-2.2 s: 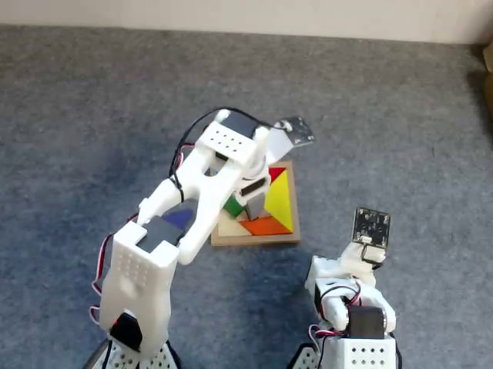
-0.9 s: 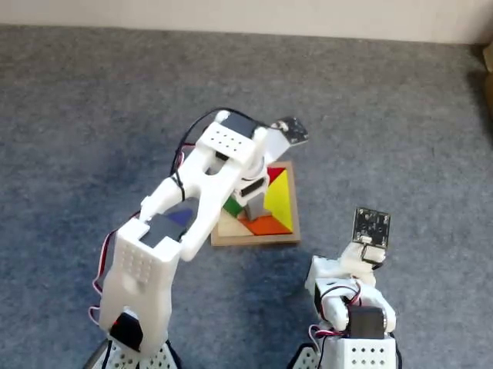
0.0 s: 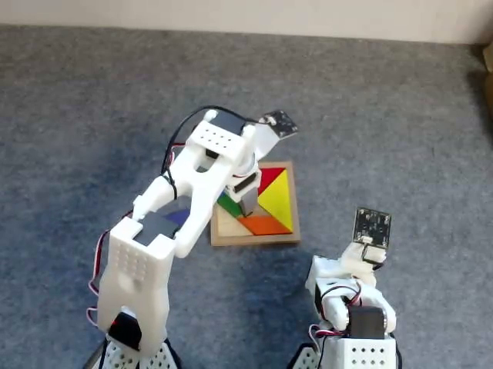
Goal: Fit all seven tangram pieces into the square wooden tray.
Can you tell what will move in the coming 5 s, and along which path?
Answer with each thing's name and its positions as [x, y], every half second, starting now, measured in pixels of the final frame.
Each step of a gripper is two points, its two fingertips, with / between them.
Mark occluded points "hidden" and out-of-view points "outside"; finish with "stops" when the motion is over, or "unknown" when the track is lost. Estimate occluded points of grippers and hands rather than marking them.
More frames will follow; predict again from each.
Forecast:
purple triangle tangram piece: [173, 226] hidden [173, 226] [173, 226] [173, 226] [173, 226] [173, 226] [185, 226] [200, 227] [216, 226] [233, 224]
left gripper: [246, 216]/[240, 208] [233, 211]/[222, 205] [194, 223]/[165, 214] [193, 233]/[160, 222] [186, 233]/[160, 223] [184, 235]/[160, 224] [183, 235]/[161, 224] [194, 231]/[174, 227] [208, 226]/[191, 229] [224, 222]/[209, 231] [240, 219]/[227, 231]

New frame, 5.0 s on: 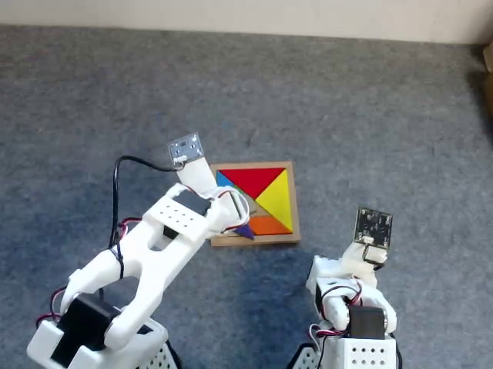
left gripper: [240, 219]/[227, 231] [234, 216]/[219, 229] [221, 205]/[206, 218] [196, 194]/[182, 203] [171, 185]/[161, 190] [160, 184]/[152, 188] [149, 208]/[141, 210] [139, 232]/[129, 233] [133, 249]/[123, 249] [134, 255]/[124, 255] [135, 257]/[125, 257]

